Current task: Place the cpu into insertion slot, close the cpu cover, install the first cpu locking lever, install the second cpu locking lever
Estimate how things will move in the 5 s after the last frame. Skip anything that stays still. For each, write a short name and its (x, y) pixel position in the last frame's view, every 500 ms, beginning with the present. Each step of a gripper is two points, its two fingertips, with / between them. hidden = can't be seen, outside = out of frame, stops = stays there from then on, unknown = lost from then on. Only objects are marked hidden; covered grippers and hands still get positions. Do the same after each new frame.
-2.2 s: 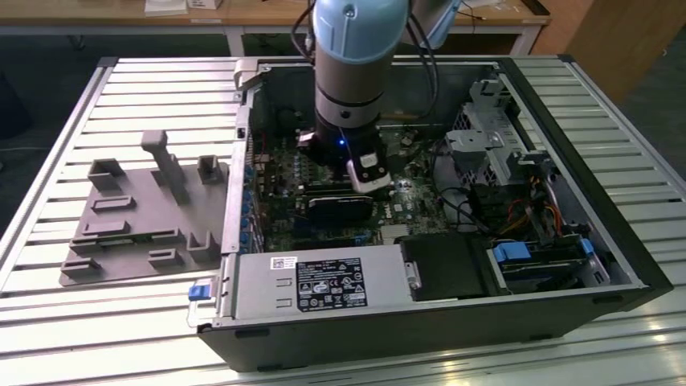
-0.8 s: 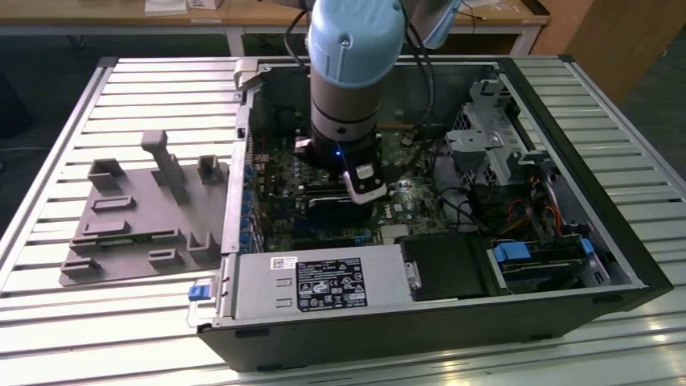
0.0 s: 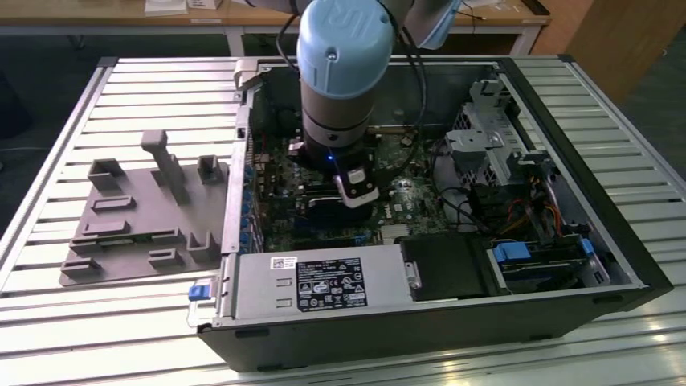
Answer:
gripper: (330, 182)/(330, 182) (330, 181)/(329, 181) (329, 181)/(329, 181) (329, 181)/(328, 181) (328, 181)/(328, 181) (328, 181)/(328, 181) (328, 178)/(328, 178) (328, 173)/(328, 173) (328, 169)/(328, 169) stops

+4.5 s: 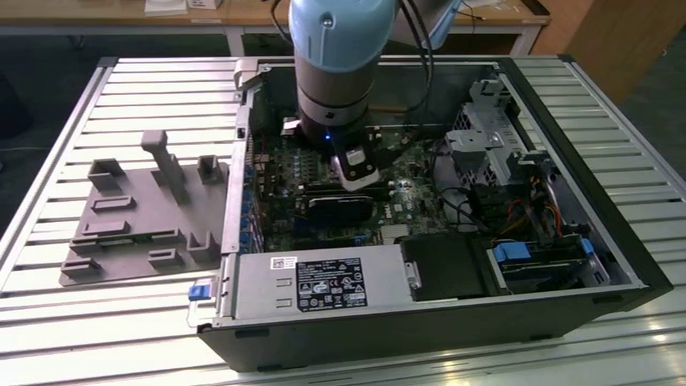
gripper: (328, 164)/(328, 164) (329, 165)/(329, 165) (331, 172)/(331, 172) (338, 173)/(338, 173) (347, 173)/(346, 173) (348, 174)/(348, 174) (347, 177)/(347, 177) (347, 180)/(347, 180) (344, 182)/(344, 182) (341, 184)/(340, 184) (337, 184)/(337, 184)

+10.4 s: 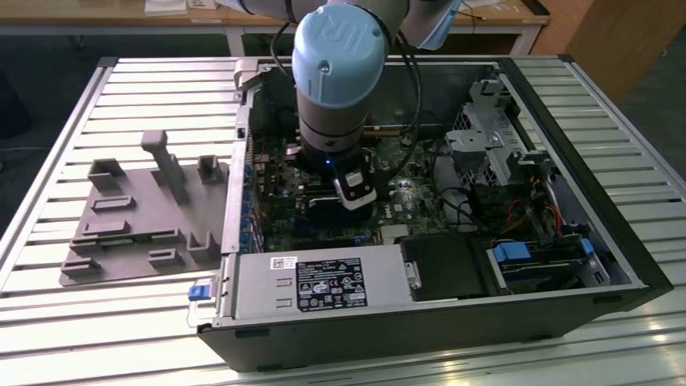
gripper: (328, 183)/(328, 183) (328, 184)/(328, 184) (328, 183)/(328, 183) (328, 179)/(328, 179) (328, 175)/(328, 175) (329, 177)/(329, 177) (332, 182)/(332, 182) (342, 182)/(342, 182) (352, 181)/(352, 181) stops

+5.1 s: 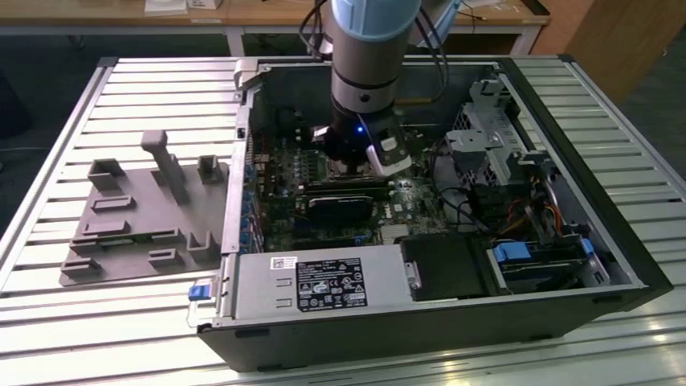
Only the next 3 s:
gripper: (353, 176)/(352, 176) (352, 174)/(352, 174) (353, 171)/(353, 171) (352, 168)/(352, 168) (352, 164)/(352, 164) stops

